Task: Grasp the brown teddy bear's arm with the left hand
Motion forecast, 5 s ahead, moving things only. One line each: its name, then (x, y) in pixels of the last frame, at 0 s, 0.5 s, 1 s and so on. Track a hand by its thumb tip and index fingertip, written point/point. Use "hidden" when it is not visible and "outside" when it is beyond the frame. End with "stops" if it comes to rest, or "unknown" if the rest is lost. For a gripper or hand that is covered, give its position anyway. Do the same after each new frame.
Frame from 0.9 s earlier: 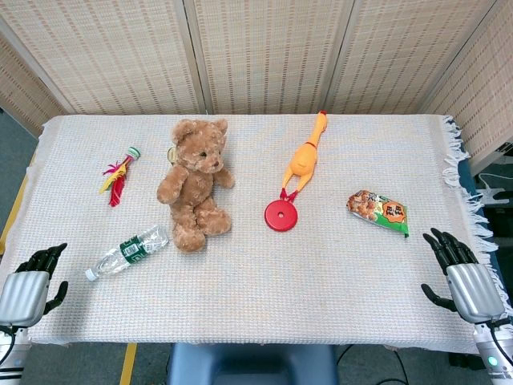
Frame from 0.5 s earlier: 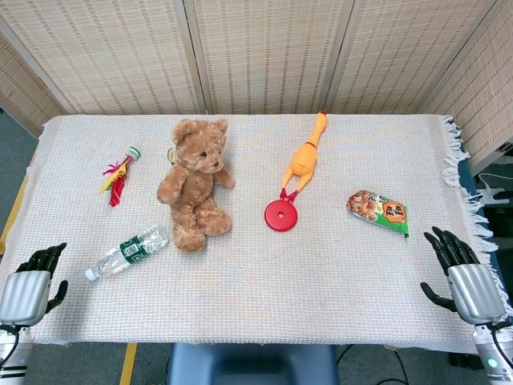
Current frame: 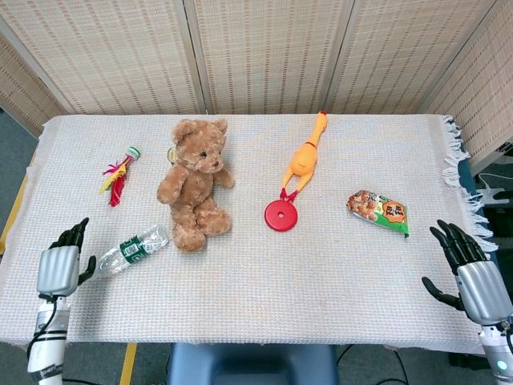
left robot hand: (93, 257)/(87, 218) (127, 222)/(116, 186) (145, 210)/(133, 176) (159, 201)/(148, 171) (169, 206)/(156, 175) (178, 207)/(163, 177) (177, 203)/(164, 179) (168, 201)/(159, 181) (168, 201)/(159, 182) (168, 209)/(159, 190) (167, 209)/(158, 189)
right robot hand: (424, 278)/(430, 228) (421, 279)/(426, 228) (419, 281)/(423, 229) (417, 281)/(420, 229) (416, 281)/(418, 229) (416, 281)/(418, 228) (414, 280)/(416, 229) (413, 281)/(414, 229) stops

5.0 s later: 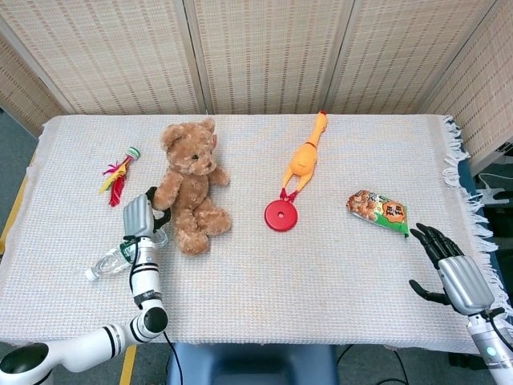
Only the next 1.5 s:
left robot hand: (167, 209)/(158, 189) (166, 205)/(162, 189) (158, 209)/(155, 180) (106, 257)/(111, 223)

